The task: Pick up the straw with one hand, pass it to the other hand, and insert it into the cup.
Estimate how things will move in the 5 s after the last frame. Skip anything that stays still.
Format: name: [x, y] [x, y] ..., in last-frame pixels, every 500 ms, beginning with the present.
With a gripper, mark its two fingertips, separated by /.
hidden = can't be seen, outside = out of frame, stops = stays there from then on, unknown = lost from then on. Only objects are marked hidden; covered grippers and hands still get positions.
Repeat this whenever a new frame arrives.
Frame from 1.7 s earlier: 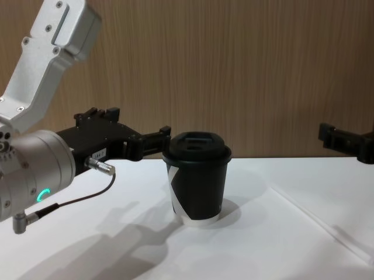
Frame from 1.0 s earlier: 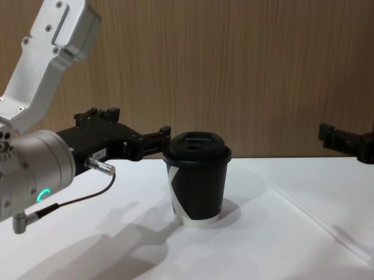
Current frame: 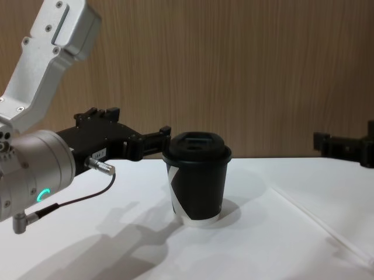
white straw: [321, 223] [321, 223] [321, 223] [321, 223] [321, 223] [321, 223] [321, 223] [321, 223] [322, 222] [322, 209] [312, 149]
right gripper: [317, 141]/[372, 128] [323, 172]/[373, 161] [326, 197]/[373, 187] [324, 214]/[373, 203] [323, 229]/[373, 217] [322, 234]/[372, 222] [325, 237]/[369, 226] [335, 236]/[361, 229] [343, 235]/[356, 231] [346, 224]/[353, 221] [336, 165]/[343, 164]

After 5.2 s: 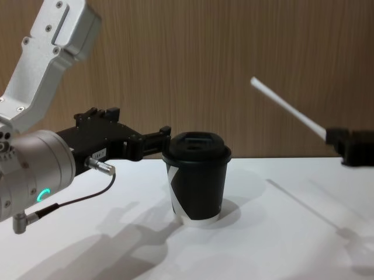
white straw: [304, 119] [272, 34] [244, 0] [222, 0] [200, 0] [197, 0] stops
left gripper: [167, 134]/[115, 114] [167, 134]/[115, 114] [167, 134]/[115, 114] [167, 133]/[115, 114] [167, 132]/[116, 113] [177, 105]/[127, 92] [187, 71]/[138, 66] [181, 35]/[134, 36] [165, 9]/[116, 10] [153, 0]/[105, 0] [164, 0]/[117, 0]
right gripper: [329, 136]/[336, 135] [299, 57]/[306, 55] [263, 0]/[269, 0] [239, 0]/[245, 0] [214, 0]/[220, 0] [211, 0]/[217, 0] stops

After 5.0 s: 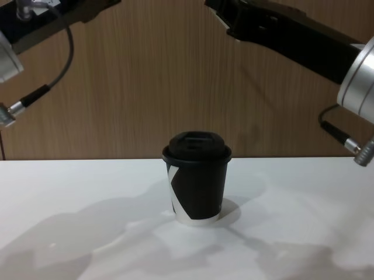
white straw: [195, 0] [195, 0] [195, 0] [195, 0] [195, 0] [195, 0] hidden [199, 0] [188, 7] [179, 29] [176, 44]
left gripper: [164, 0]/[117, 0] [179, 0]/[134, 0] [186, 0]/[144, 0] [180, 0]/[155, 0] [171, 0]/[160, 0] [167, 0]/[164, 0] [172, 0]/[169, 0] [177, 0]/[174, 0] [179, 0]/[175, 0] [182, 1]/[177, 2] [185, 9]/[180, 10]
right gripper: [208, 0]/[214, 0] [208, 0]/[214, 0] [208, 0]/[214, 0] [208, 0]/[214, 0] [208, 0]/[214, 0] [204, 0]/[217, 0] [191, 0]/[229, 0] [181, 0]/[237, 0] stops

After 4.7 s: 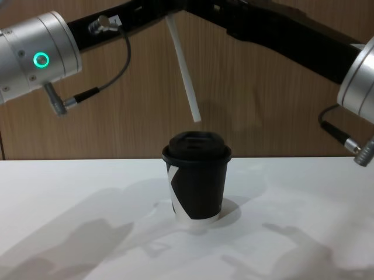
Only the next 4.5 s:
white straw: [175, 38] [176, 47] [176, 57] [178, 66] [181, 75] [183, 91] [185, 109] [187, 128] [188, 132] [188, 132]
left gripper: [183, 1]/[178, 2] [186, 14]/[180, 15] [188, 27]/[182, 28] [190, 38]/[184, 38] [194, 47]/[187, 48] [201, 54]/[186, 55] [210, 59]/[180, 62] [219, 64]/[175, 68] [213, 68]/[165, 73] [202, 73]/[153, 78]
right gripper: [180, 0]/[237, 0] [180, 0]/[237, 0] [180, 0]/[237, 0] [180, 0]/[237, 0] [180, 0]/[237, 0] [183, 1]/[239, 1] [188, 3]/[243, 3] [192, 5]/[248, 5] [204, 26]/[258, 25] [217, 55]/[268, 51]

